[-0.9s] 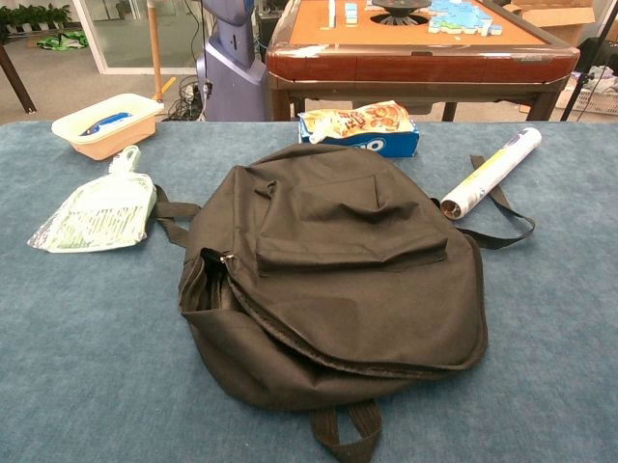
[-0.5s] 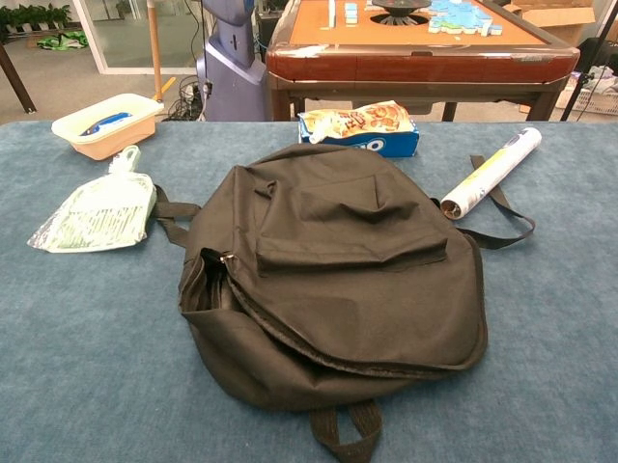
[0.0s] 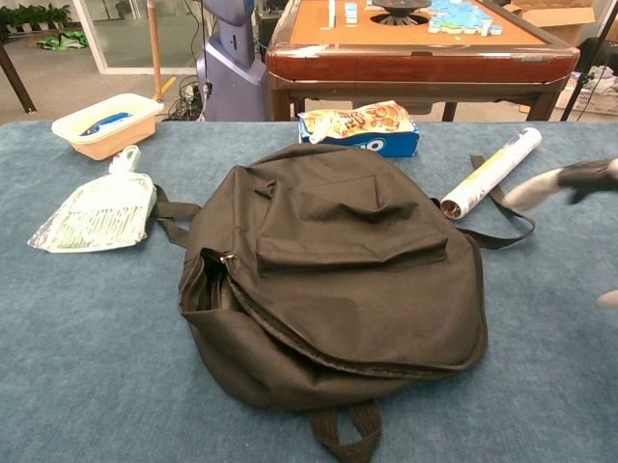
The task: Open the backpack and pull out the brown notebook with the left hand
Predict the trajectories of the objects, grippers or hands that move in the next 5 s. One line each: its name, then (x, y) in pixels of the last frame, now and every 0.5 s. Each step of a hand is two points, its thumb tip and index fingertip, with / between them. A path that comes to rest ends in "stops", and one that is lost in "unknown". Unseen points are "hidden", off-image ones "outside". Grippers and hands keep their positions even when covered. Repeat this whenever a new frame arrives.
left robot hand: outside outside outside outside outside (43, 194)/(71, 185) (146, 247)/(176, 228) (238, 293)/(272, 268) (246, 307)/(308, 265) (259, 314)/(326, 269) (272, 316)/(340, 268)
right robot hand: (599, 300)/(505, 204) (448, 357)/(357, 242) (381, 374)/(301, 260) (370, 351)/(304, 253) (361, 285)/(321, 233) (352, 208)/(328, 176) (340, 168)/(321, 139) (325, 156)/(309, 130) (322, 156)/(307, 131) (327, 160)/(309, 136) (332, 162)/(314, 139)

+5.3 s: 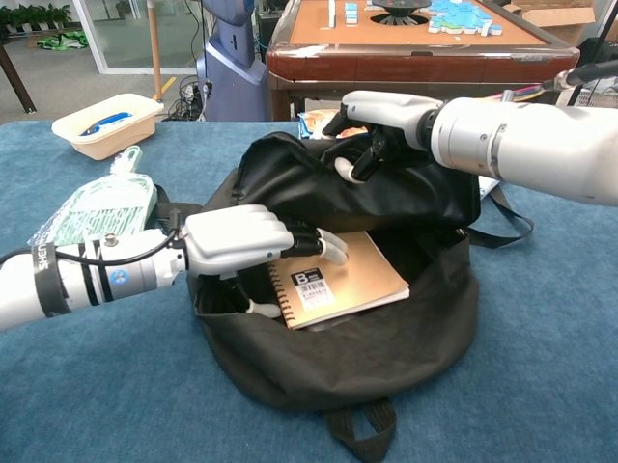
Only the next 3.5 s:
brown spiral notebook: (325, 266) (334, 254) (335, 241) (298, 211) (240, 169) (195, 113) (240, 152) (275, 230)
left robot hand: (280, 313)/(345, 261) (295, 289)/(340, 261) (310, 253)/(341, 240) (275, 172)/(310, 170) (206, 64)/(253, 76) (160, 10)/(202, 5) (245, 65)/(260, 28) (316, 160)/(347, 111)
right robot hand: (337, 162)/(319, 139) (344, 162)/(326, 139) (354, 158)/(338, 135) (365, 184)/(336, 139) (375, 232)/(323, 149) (452, 212)/(386, 107) (567, 160)/(501, 32) (602, 150)/(539, 15)

